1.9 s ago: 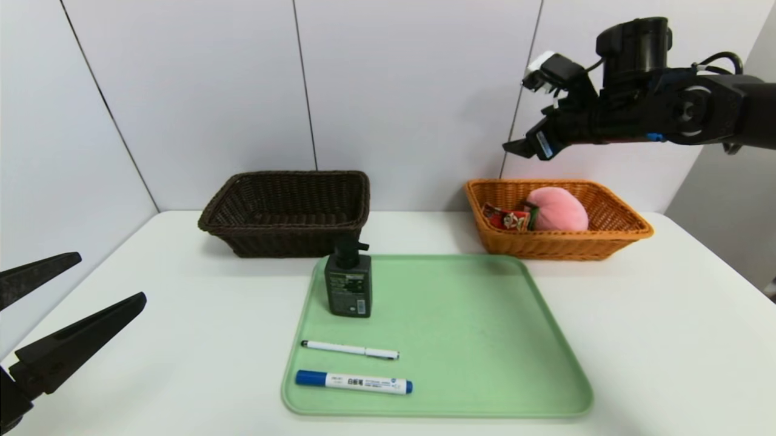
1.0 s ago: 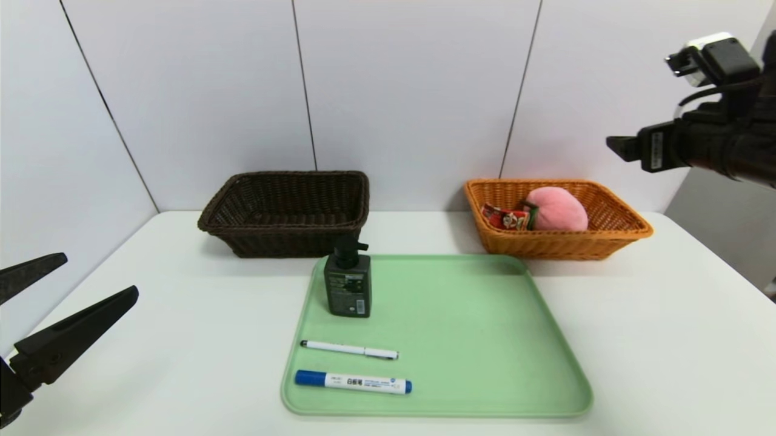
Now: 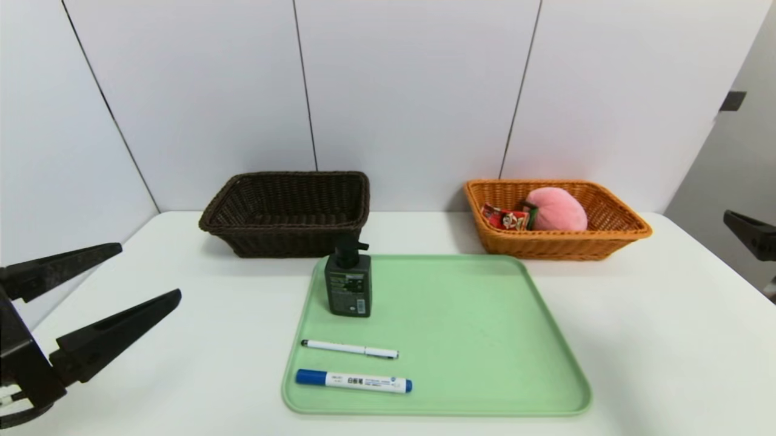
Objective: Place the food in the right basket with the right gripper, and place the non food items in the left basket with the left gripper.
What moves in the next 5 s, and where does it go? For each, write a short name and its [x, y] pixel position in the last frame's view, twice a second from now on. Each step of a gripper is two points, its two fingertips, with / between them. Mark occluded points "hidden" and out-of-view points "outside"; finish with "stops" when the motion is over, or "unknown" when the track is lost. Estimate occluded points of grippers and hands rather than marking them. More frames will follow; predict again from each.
robot's left gripper: [118, 252]/[173, 290] [205, 308]/[240, 373] [247, 313]/[266, 384] [280, 385]/[280, 388] [305, 372]/[307, 391] [321, 340]/[329, 401] [328, 356]/outside [337, 351]/[342, 432] [349, 343]/[356, 419] [350, 331]/[358, 405] [348, 333]/[356, 409]
robot's right gripper: [730, 217]/outside [726, 241]/outside [725, 243]/outside [722, 250]/outside [717, 255]/outside [712, 258]/outside [717, 257]/outside [718, 253]/outside [716, 254]/outside [713, 258]/outside [717, 264]/outside

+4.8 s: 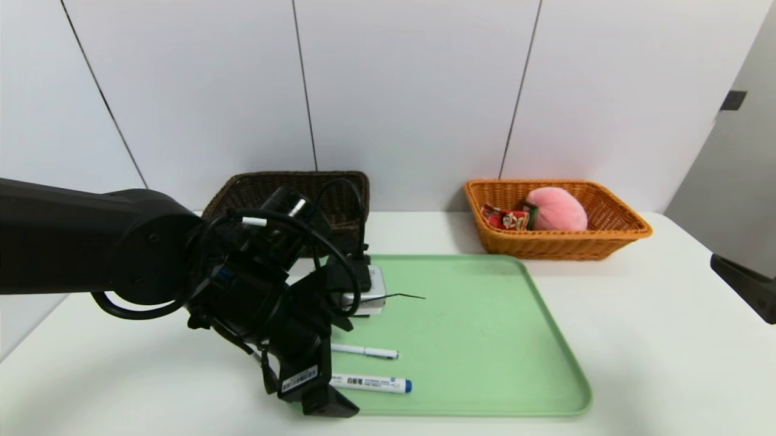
robot's left gripper: [349, 331]/[356, 406] [347, 336]/[354, 412] [349, 339]/[356, 416] [348, 348]/[354, 427] [349, 353]/[355, 432] [351, 350]/[364, 426] [352, 353]/[365, 428] [354, 352]/[368, 425] stops
robot's right gripper: [715, 263]/outside [716, 267]/outside [716, 268]/outside [716, 269]/outside [715, 271]/outside [714, 272]/outside [713, 275]/outside [716, 277]/outside [718, 283]/outside stops

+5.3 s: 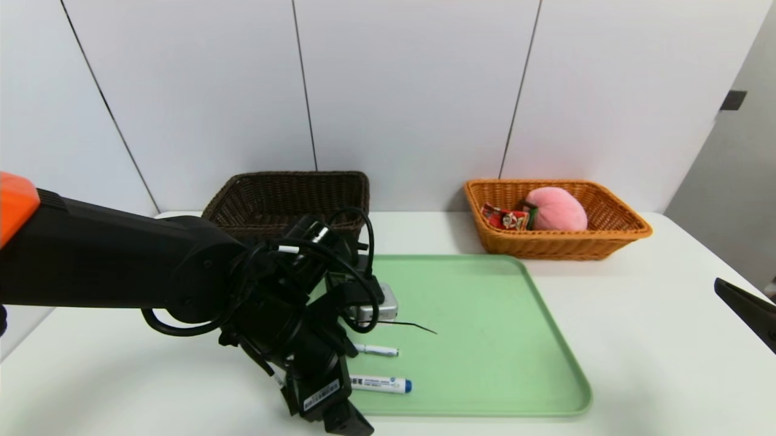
blue-capped white marker: [354, 381] [354, 379] [353, 348] [352, 338] [352, 334] [352, 334] [352, 334] [352, 334] [352, 334] [353, 342] [356, 346]
white stylus pen: [350, 348] [350, 347] [349, 339] [349, 333] [349, 331] [349, 331] [349, 331] [349, 331] [349, 331] [349, 337] [348, 357]
robot's left gripper: [353, 357]/[371, 426] [357, 370]/[366, 406] [358, 391]/[359, 393] [358, 389]/[359, 390] [356, 388]/[356, 390] [348, 379]/[354, 407] [352, 352]/[367, 405] [353, 315]/[373, 368] [350, 324]/[371, 380] [354, 335]/[368, 370] [357, 350]/[360, 356]

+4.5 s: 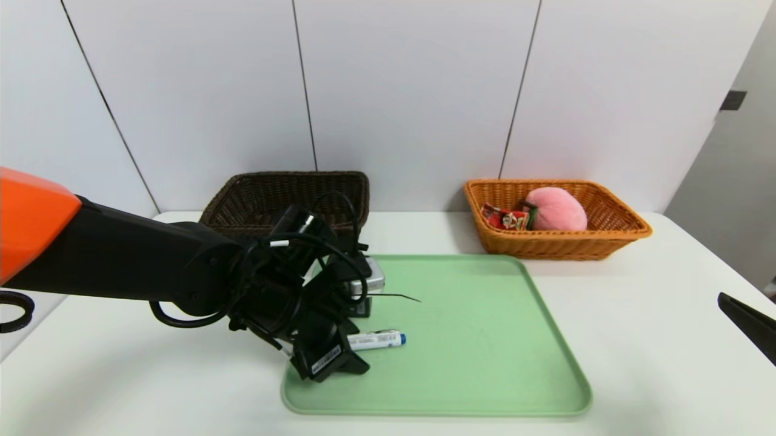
blue-capped white marker: [353, 343] [356, 346] [355, 341] [343, 285] [286, 192] [278, 183] [269, 175] hidden hidden hidden hidden
white stylus pen: [349, 338] [348, 358] stops
robot's left gripper: [355, 335]/[367, 368] [357, 350]/[359, 357] [355, 345]/[357, 352] [347, 288]/[350, 294] [282, 186]/[286, 190] [267, 163]/[271, 166] [268, 172]/[272, 174] [258, 177]/[276, 186] [244, 149]/[275, 165] [253, 190]/[285, 220] [268, 257]/[296, 308]
robot's right gripper: [720, 301]/outside [721, 302]/outside [722, 303]/outside [721, 305]/outside [720, 314]/outside [723, 323]/outside [727, 321]/outside [726, 321]/outside [725, 323]/outside [726, 323]/outside [717, 304]/outside

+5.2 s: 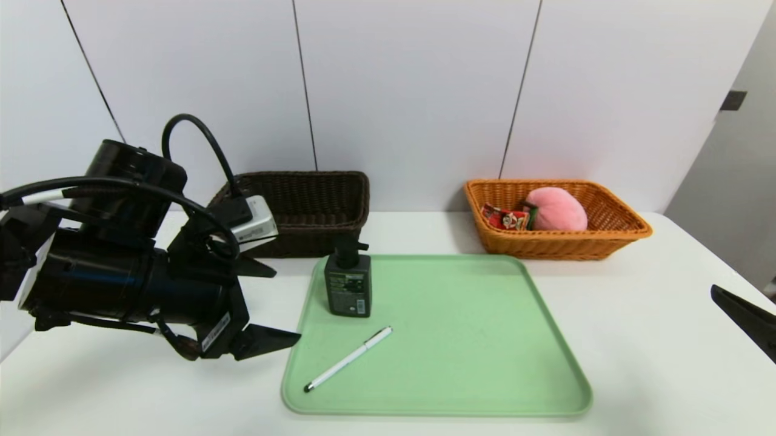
robot's left gripper: [272, 278]/[297, 336] [288, 301]/[308, 368] [297, 297]/[314, 363] [307, 312]/[320, 382] [323, 311]/[340, 373] [326, 315]/[343, 376] [325, 320]/[342, 383] [331, 321]/[350, 382] [331, 329]/[351, 391] [332, 339]/[344, 378] [335, 354]/[336, 356]
robot's right gripper: [712, 291]/outside [693, 247]/outside [689, 247]/[770, 225] [683, 254]/[760, 230] [679, 262]/[754, 236] [676, 268]/[751, 241] [674, 271]/[747, 244] [673, 271]/[746, 244] [673, 272]/[745, 244] [674, 271]/[746, 244] [676, 267]/[749, 239]

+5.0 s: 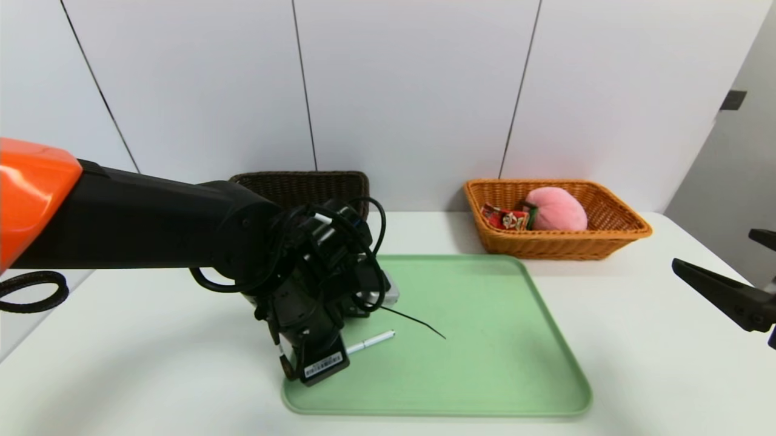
white stylus pen: [347, 351] [349, 333] [364, 242] [331, 139] [295, 126] [283, 142] [276, 162] [269, 180] [268, 179] hidden hidden
robot's left gripper: [335, 354]/[336, 356] [337, 340]/[338, 342] [352, 258]/[354, 260] [321, 149]/[323, 150] [291, 131]/[293, 132] [273, 160]/[275, 160] [265, 180]/[266, 180] [266, 190]/[267, 191] [265, 183]/[267, 184] [264, 187]/[265, 188] [252, 176]/[272, 183]
robot's right gripper: [676, 267]/[749, 239] [676, 269]/[749, 241] [674, 268]/[747, 240] [669, 271]/[742, 238] [663, 272]/[735, 240] [662, 275]/[734, 244] [662, 273]/[734, 241] [659, 269]/[731, 238] [656, 269]/[727, 239] stops

